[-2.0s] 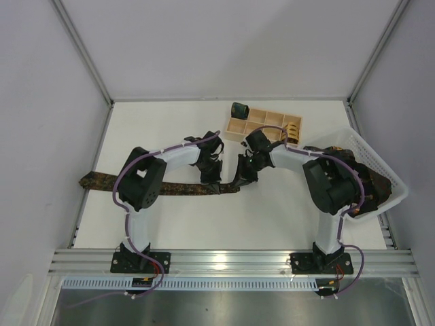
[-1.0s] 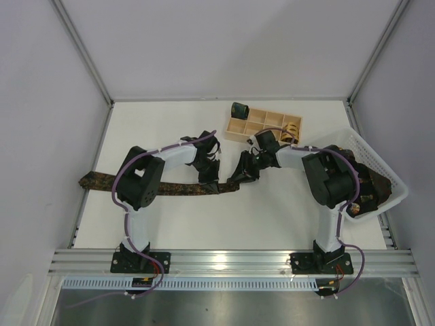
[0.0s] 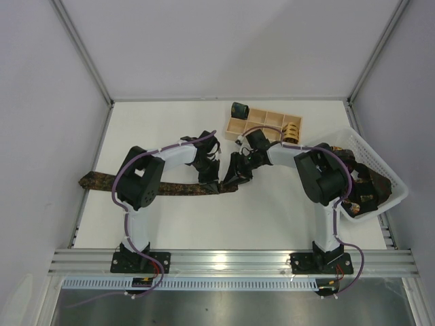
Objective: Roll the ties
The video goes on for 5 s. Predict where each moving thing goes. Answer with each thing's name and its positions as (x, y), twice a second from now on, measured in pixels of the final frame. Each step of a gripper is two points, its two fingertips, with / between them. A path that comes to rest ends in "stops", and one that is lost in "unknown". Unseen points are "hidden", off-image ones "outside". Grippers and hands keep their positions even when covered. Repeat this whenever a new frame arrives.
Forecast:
robot's left gripper: (218, 192)/(218, 192) (217, 186)/(217, 186) (221, 183)/(221, 183) (220, 187)/(220, 187) (221, 188)/(221, 188) (219, 186)/(219, 186) (222, 188)/(222, 188) stops
robot's right gripper: (224, 183)/(229, 185) (228, 184)/(228, 184) (229, 187)/(229, 187) (232, 185)/(232, 185) (240, 190)/(241, 191) (233, 189)/(234, 189) (233, 189)/(233, 189) (238, 186)/(239, 187) (236, 187)/(242, 190) (232, 191)/(236, 192) (235, 193)/(235, 193)

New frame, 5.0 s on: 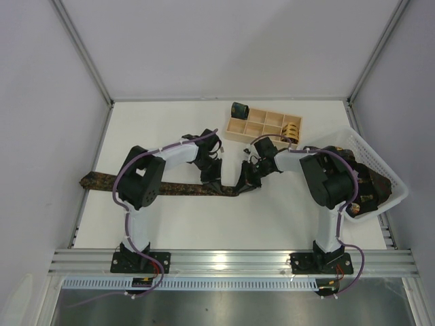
robot's left gripper: (221, 192)/(221, 192) (223, 187)/(223, 187) (229, 191)/(229, 191) (227, 195)/(227, 195) (221, 194)/(221, 194) (210, 195)/(210, 195) (209, 196)/(209, 196) (209, 196)/(209, 196) (205, 194)/(205, 194) (211, 186)/(211, 186) (215, 192)/(215, 192)
robot's right gripper: (235, 193)/(235, 193) (235, 193)/(235, 193) (233, 192)/(233, 192) (228, 192)/(228, 192) (226, 194)/(226, 194) (224, 195)/(224, 195) (218, 196)/(220, 196) (215, 197)/(221, 199) (217, 194)/(220, 195) stops

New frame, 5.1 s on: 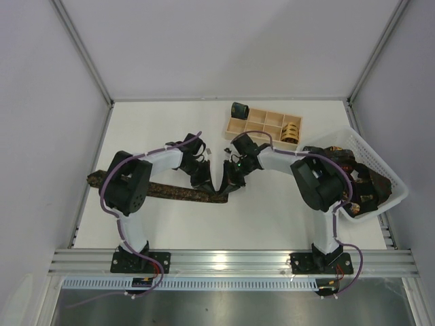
robot's left gripper: (215, 193)/(215, 193) (213, 194)/(213, 194) (211, 194)/(211, 194) (211, 195)/(211, 195) (221, 198)/(221, 198) (211, 197)/(211, 197) (200, 198)/(200, 198) (199, 201)/(199, 201) (199, 201)/(199, 201) (198, 201)/(198, 201) (203, 194)/(203, 194)
robot's right gripper: (220, 194)/(220, 194) (224, 196)/(232, 199) (220, 197)/(227, 200) (222, 196)/(222, 196) (224, 197)/(224, 197) (217, 198)/(217, 198) (213, 200)/(213, 200) (207, 201)/(210, 201) (206, 201)/(211, 203) (206, 199)/(207, 199) (207, 200)/(207, 200)

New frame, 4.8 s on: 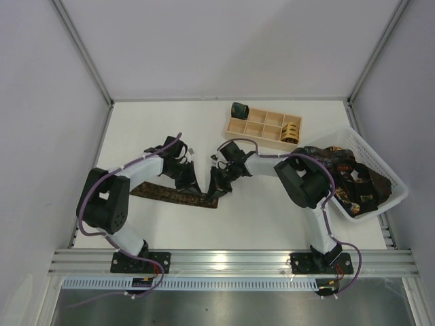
brown patterned tie: (156, 192) (157, 192) (157, 192) (157, 192) (162, 194) (165, 195) (166, 195) (166, 195) stops
robot's left gripper: (201, 194)/(201, 194) (205, 197)/(205, 197) (204, 197)/(204, 197) (202, 197)/(202, 197) (212, 199)/(212, 199) (218, 201)/(218, 201) (209, 202)/(209, 202) (200, 203)/(200, 203) (200, 205)/(200, 205) (198, 205)/(198, 205) (198, 196)/(198, 196)
robot's right gripper: (207, 200)/(207, 200) (209, 199)/(209, 199) (219, 199)/(228, 202) (214, 201)/(219, 203) (221, 200)/(222, 200) (223, 200)/(224, 200) (215, 201)/(216, 201) (212, 202)/(213, 202) (206, 201)/(210, 202) (202, 201)/(205, 202) (201, 202)/(204, 203)

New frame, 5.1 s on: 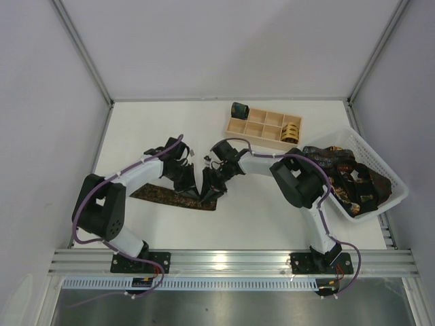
brown patterned tie: (162, 196) (164, 196) (165, 196) (166, 196) (166, 196) (166, 196) (175, 197) (176, 197) (175, 197) stops
robot's left gripper: (198, 196)/(198, 196) (202, 195)/(202, 195) (207, 200)/(207, 200) (208, 201)/(208, 201) (206, 202)/(206, 202) (205, 202)/(205, 202) (217, 200)/(217, 200) (219, 203)/(219, 203) (211, 205)/(211, 205) (205, 204)/(205, 204) (193, 201)/(193, 201)
robot's right gripper: (200, 202)/(204, 203) (208, 203)/(208, 203) (210, 202)/(210, 202) (221, 198)/(229, 201) (219, 202)/(225, 205) (219, 203)/(219, 203) (228, 199)/(228, 199) (222, 197)/(222, 197) (213, 197)/(213, 197) (211, 199)/(211, 199) (208, 199)/(208, 199)

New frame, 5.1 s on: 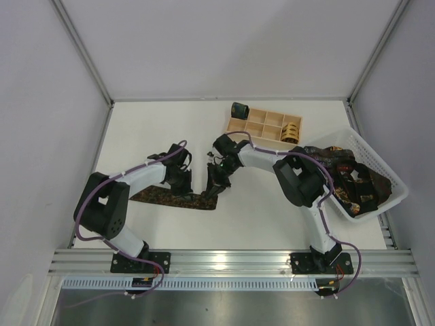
brown patterned tie: (173, 198) (171, 198) (171, 198) (171, 198) (172, 198) (172, 198) (171, 199) (171, 200) (171, 200) (185, 200) (205, 198)
robot's left gripper: (192, 200)/(192, 200) (191, 200)/(191, 200) (189, 197)/(189, 197) (201, 196)/(201, 196) (201, 198)/(201, 198) (201, 200)/(201, 200) (200, 200)/(200, 200) (197, 194)/(198, 194) (195, 192)/(197, 191) (199, 221)/(199, 221) (203, 213)/(203, 213)
robot's right gripper: (206, 199)/(206, 199) (201, 199)/(204, 199) (201, 199)/(202, 200) (202, 200)/(202, 200) (209, 196)/(211, 197) (217, 198)/(225, 200) (214, 196)/(221, 198) (209, 172)/(214, 172) (206, 182)/(208, 182) (207, 186)/(209, 186) (213, 177)/(213, 177)

